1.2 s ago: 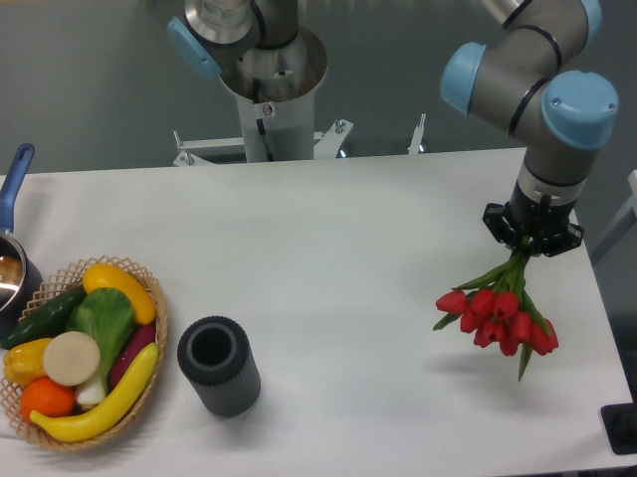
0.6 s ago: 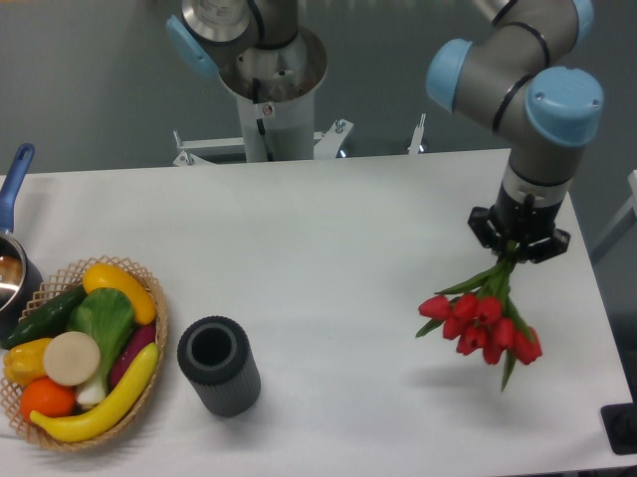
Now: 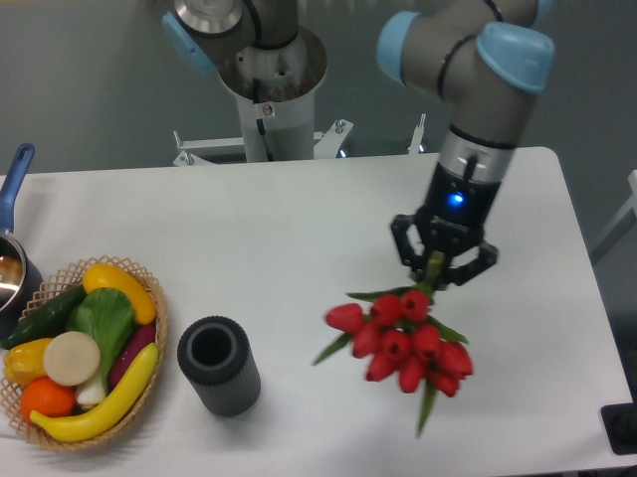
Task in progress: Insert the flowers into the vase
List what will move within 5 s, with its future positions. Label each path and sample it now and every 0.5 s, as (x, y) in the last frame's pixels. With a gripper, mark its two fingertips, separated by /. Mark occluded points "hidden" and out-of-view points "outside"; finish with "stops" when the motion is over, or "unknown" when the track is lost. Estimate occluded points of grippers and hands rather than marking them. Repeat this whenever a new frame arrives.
bouquet of red tulips: (400, 339) (294, 316) (242, 312) (195, 311) (147, 311) (159, 319) (163, 326) (167, 332) (173, 342) (173, 332) (171, 317)
gripper: (422, 298)/(422, 298) (321, 305)/(321, 305) (244, 266)/(244, 266) (181, 316)/(181, 316) (174, 329)/(174, 329) (183, 333)/(183, 333) (183, 335)/(183, 335) (187, 345)/(187, 345) (194, 356)/(189, 348) (220, 374)/(187, 314) (250, 347)/(212, 290)

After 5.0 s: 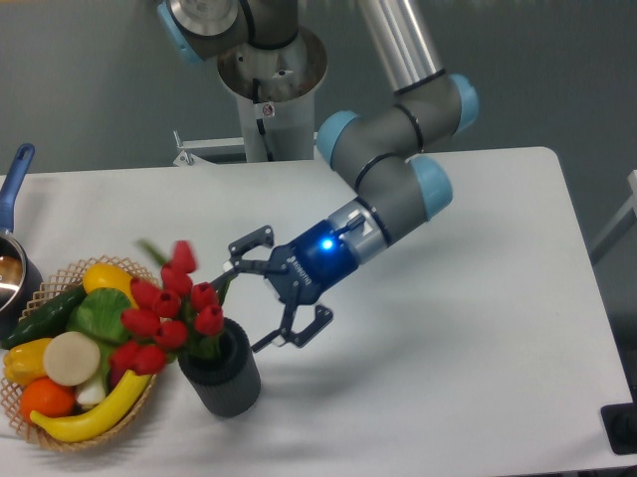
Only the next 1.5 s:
gripper: (250, 347)/(212, 290) (321, 327)/(273, 277) (409, 327)/(352, 290) (502, 296)/(441, 276)

